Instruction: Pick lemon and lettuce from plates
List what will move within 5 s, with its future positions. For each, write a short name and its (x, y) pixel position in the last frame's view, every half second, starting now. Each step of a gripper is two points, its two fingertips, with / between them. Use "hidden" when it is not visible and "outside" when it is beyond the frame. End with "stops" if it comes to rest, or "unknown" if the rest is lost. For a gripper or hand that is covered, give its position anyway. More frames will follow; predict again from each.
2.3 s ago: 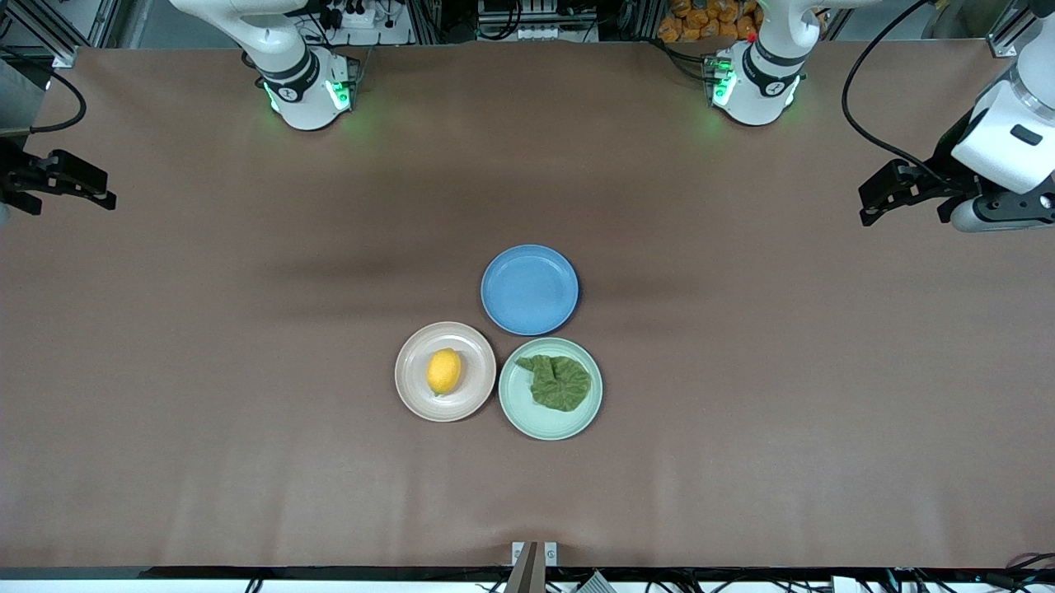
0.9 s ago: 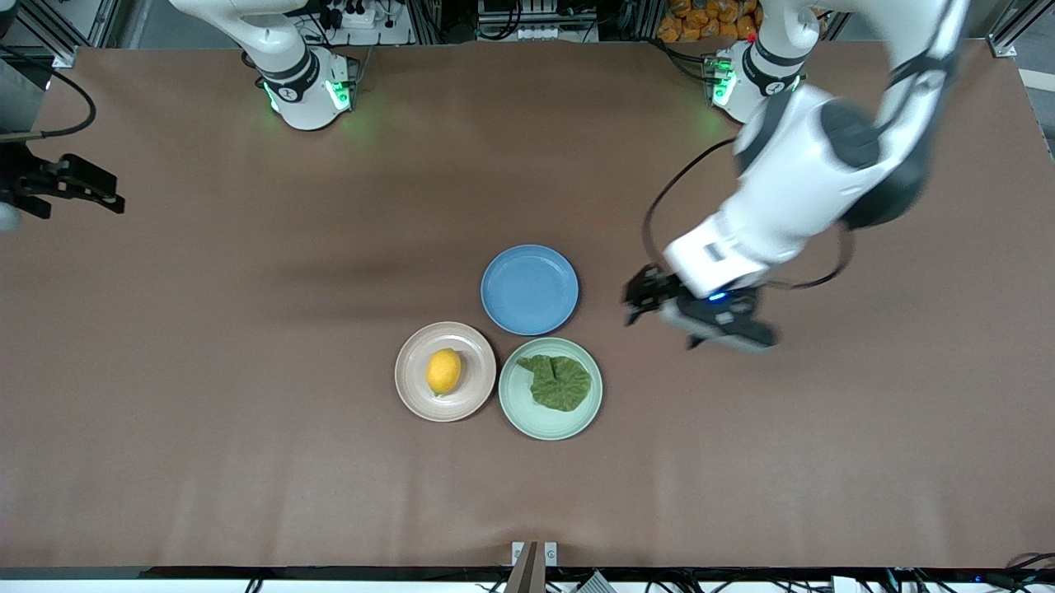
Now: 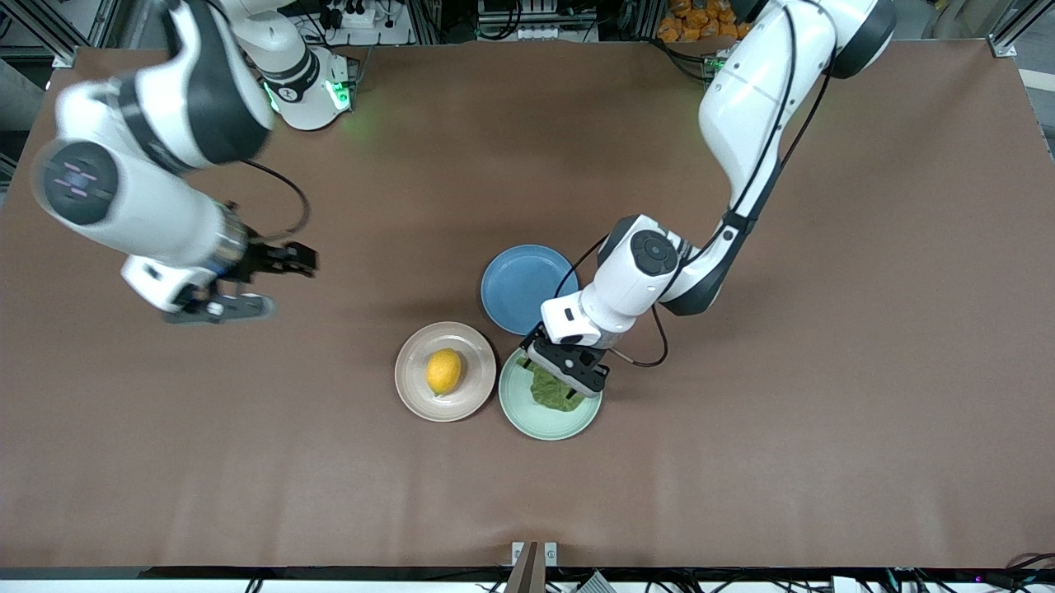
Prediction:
yellow lemon: (443, 371) (443, 371) (441, 371) (437, 371) (437, 374) (437, 377) (437, 379) (437, 379) (425, 383) (395, 395) (343, 407)
green lettuce leaf: (557, 381) (557, 381) (554, 385) (550, 387) (554, 388) (558, 388) (560, 389) hidden (742, 347) (756, 365) (745, 368)
robot's left gripper: (526, 367)/(566, 395) (532, 368)/(568, 394) (531, 369)/(564, 393) (537, 380)/(554, 393) (546, 386)/(559, 396) (555, 391)/(557, 393) (569, 378)/(571, 379) (660, 347)/(662, 348) (744, 344)/(748, 345) (754, 358)/(768, 361) (761, 358)/(809, 369)
robot's right gripper: (254, 277)/(310, 271) (353, 320)/(404, 314) (401, 344)/(446, 340) (414, 355)/(459, 356) (424, 364)/(467, 366) (426, 365)/(464, 367) (430, 370)/(457, 372) (430, 371)/(455, 373) (425, 372)/(450, 374) (390, 380)/(416, 382) (338, 390)/(365, 390)

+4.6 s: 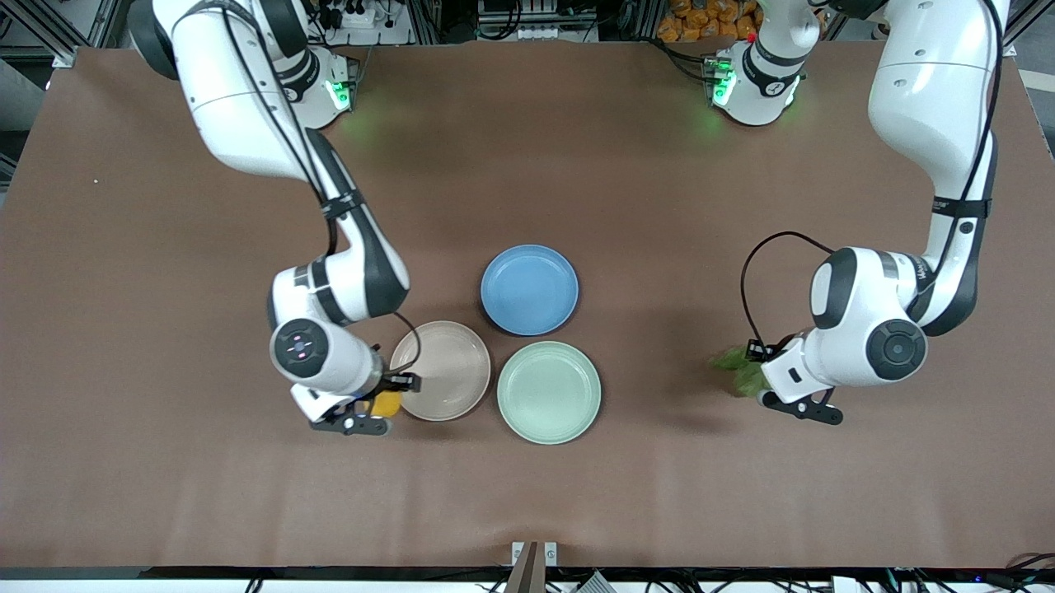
yellow lemon: (382, 400) (331, 409) (272, 414) (244, 388) (220, 365) (228, 357) (235, 350) (236, 348) stops
robot's left gripper: (753, 358)/(774, 364) (769, 354)/(820, 366) (832, 329)/(895, 340) (889, 310)/(962, 319) (914, 265)/(988, 265) (917, 226)/(992, 225) (912, 206)/(987, 205) (914, 215)/(986, 213) stops
robot's right gripper: (379, 384)/(406, 386) (325, 391)/(352, 391) (262, 401)/(289, 397) (223, 384)/(250, 378) (217, 355)/(242, 349) (217, 344)/(251, 336) (203, 340)/(246, 330) (181, 337)/(226, 328) (148, 308)/(199, 301) (93, 267)/(152, 262) (48, 221)/(116, 217)

